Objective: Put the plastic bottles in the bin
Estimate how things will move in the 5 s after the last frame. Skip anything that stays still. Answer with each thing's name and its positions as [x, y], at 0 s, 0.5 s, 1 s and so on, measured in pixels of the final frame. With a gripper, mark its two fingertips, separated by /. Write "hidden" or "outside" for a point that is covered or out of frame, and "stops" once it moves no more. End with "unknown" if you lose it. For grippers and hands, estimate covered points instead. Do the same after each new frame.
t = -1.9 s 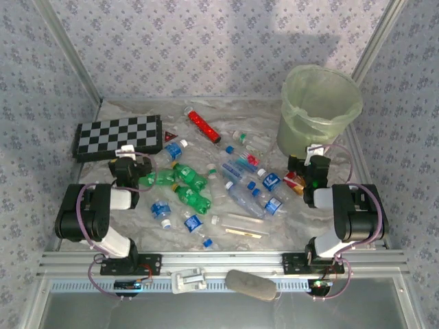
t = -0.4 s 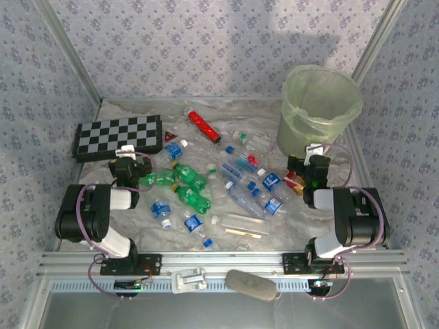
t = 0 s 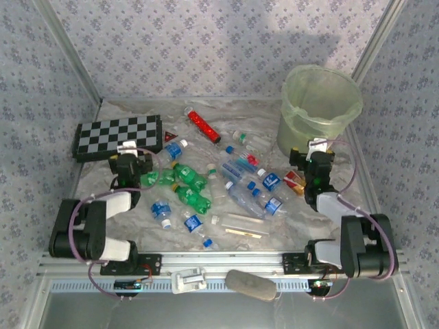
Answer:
bottle with red and gold label: [296, 183] [296, 183] [299, 186] [296, 184] [294, 183] [289, 178] [277, 167] [269, 153] [277, 92] [316, 83] [314, 102]
robot's left gripper: [118, 157]/[143, 153] [137, 152]/[159, 144] [178, 152]/[199, 149] [179, 154]/[201, 152] [177, 153]/[200, 151] [175, 152]/[198, 149] [168, 153]/[191, 148] [149, 159]/[170, 147] [134, 168]/[153, 153] [136, 169]/[156, 155] [139, 164]/[159, 151]
robot's right gripper: [297, 149]/[322, 151] [279, 156]/[304, 157] [282, 177]/[306, 179] [289, 178]/[309, 181] [285, 176]/[304, 177] [282, 177]/[301, 177] [283, 178]/[297, 176] [261, 152]/[274, 147] [268, 88]/[284, 85] [312, 75]/[327, 78] [308, 97]/[321, 101]

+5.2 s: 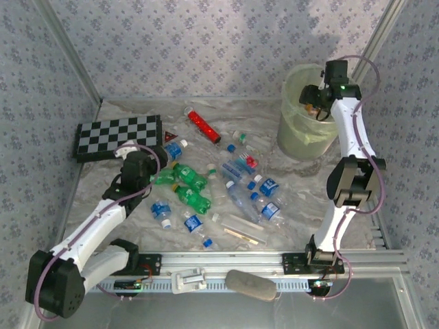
blue-label bottle with white cap: [161, 211] [161, 211] [161, 211] [160, 210] [155, 207] [151, 204] [162, 170] [197, 153] [212, 151] [227, 138] [253, 113]
robot's left gripper: [137, 162]/[158, 150] [136, 166]/[157, 154] [138, 180]/[160, 169] [144, 214]/[165, 202] [148, 217]/[166, 205] [147, 211]/[159, 203] [151, 175]/[163, 170] [198, 152]/[211, 154] [209, 153]/[221, 157] [209, 152]/[221, 156] [197, 147]/[218, 153]
robot's right gripper: [306, 98]/[322, 104] [306, 83]/[329, 91] [264, 99]/[292, 100] [236, 132]/[263, 128] [235, 147]/[261, 143] [232, 148]/[257, 144] [218, 139]/[241, 134] [210, 132]/[227, 129] [209, 138]/[222, 137] [208, 138]/[217, 138] [221, 126]/[230, 126]

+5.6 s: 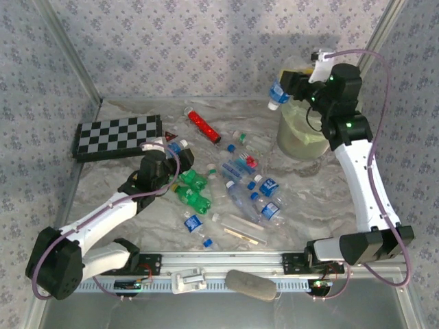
blue-label bottle with white cap: [284, 84] [296, 92] [310, 102] [315, 106] hidden hidden hidden hidden hidden hidden hidden
blue-label bottle with white cap: [171, 153] [171, 153] [171, 153] [171, 153] [171, 153] [171, 153] [171, 153] [171, 153] [174, 152] [176, 146] [178, 138]
robot's left gripper: [167, 158]/[188, 152] [168, 158]/[188, 151] [165, 163]/[185, 155] [162, 164]/[182, 155] [157, 164]/[177, 154] [138, 158]/[159, 147] [149, 152]/[170, 147] [152, 152]/[173, 150] [160, 154]/[180, 154] [163, 158]/[181, 159] [167, 157]/[179, 158]
robot's right gripper: [285, 72]/[298, 72] [324, 69]/[340, 71] [311, 95]/[325, 97] [304, 95]/[326, 98] [300, 79]/[329, 81] [258, 114]/[283, 111] [242, 129]/[265, 124] stops

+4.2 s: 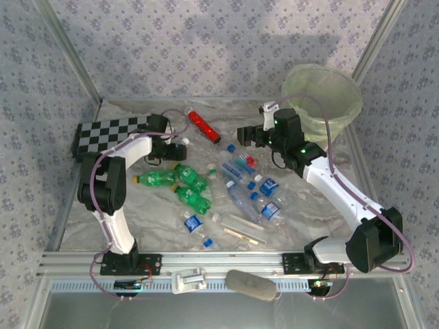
blue-label bottle with white cap: [174, 152] [176, 143] [178, 135] [194, 136] [222, 148] [220, 144] [219, 141] [226, 131] [242, 113] [257, 96] [272, 93]
robot's left gripper: [162, 156]/[182, 156] [164, 158]/[180, 159] [168, 157]/[179, 158] [179, 135]/[190, 136] [214, 152]/[224, 157] [213, 149]/[224, 153] [213, 144]/[224, 147] [215, 143]/[226, 147] [211, 141]/[228, 147] [173, 144]/[196, 140] [158, 164]/[179, 154]
robot's right gripper: [241, 129]/[264, 125] [241, 129]/[265, 124] [242, 129]/[266, 124] [238, 126]/[261, 122] [225, 127]/[245, 125] [218, 128]/[234, 127] [214, 129]/[228, 128] [210, 133]/[221, 133] [214, 132]/[222, 132] [237, 106]/[248, 104] [291, 61]/[306, 59]

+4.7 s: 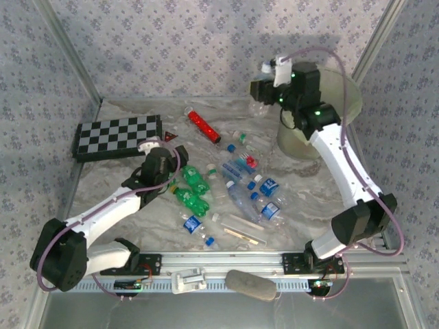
blue-label bottle with white cap: [261, 91] [279, 94] [296, 96] [307, 98] hidden hidden hidden hidden hidden hidden hidden
clear bottle with green neck band: [253, 143] [253, 143] [253, 143] [253, 143] [253, 143] [253, 143] [253, 143] [253, 143] [253, 143] [253, 143] [248, 135]
robot's left gripper: [159, 159]/[180, 149] [158, 164]/[179, 154] [158, 164]/[179, 154] [158, 165]/[179, 154] [153, 166]/[173, 154] [148, 165]/[169, 152] stops
robot's right gripper: [253, 83]/[265, 81] [311, 60]/[327, 60] [306, 88]/[321, 89] [300, 90]/[326, 91] [271, 86]/[300, 79] [241, 123]/[264, 112] [238, 136]/[254, 125] [249, 146]/[262, 133] [252, 152]/[264, 139] [251, 154]/[263, 143] [247, 146]/[256, 138]

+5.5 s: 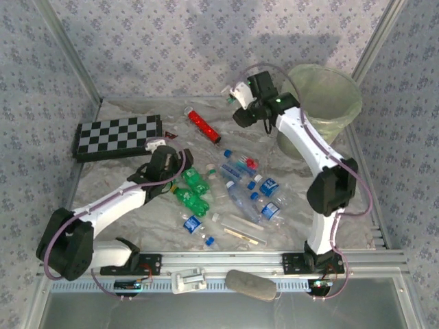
clear bottle with green neck band: [244, 108] [274, 78] [320, 82] [320, 90] [318, 93] hidden hidden hidden hidden hidden hidden
robot's left gripper: [164, 162]/[186, 154] [174, 161]/[196, 155] [177, 160]/[199, 154] [177, 160]/[199, 154] [177, 159]/[199, 153] [172, 158]/[194, 151] [140, 168]/[158, 153] [135, 186]/[148, 166] [146, 181]/[156, 160] [152, 187]/[159, 171] [152, 181]/[157, 168]
robot's right gripper: [239, 117]/[248, 108] [268, 85]/[282, 79] [314, 87]/[329, 88] [311, 100]/[325, 102] [307, 98]/[326, 102] [306, 85]/[333, 89] [264, 103]/[289, 99] [230, 123]/[252, 116] [226, 129]/[247, 121] [229, 132]/[251, 125] [228, 133]/[250, 126]

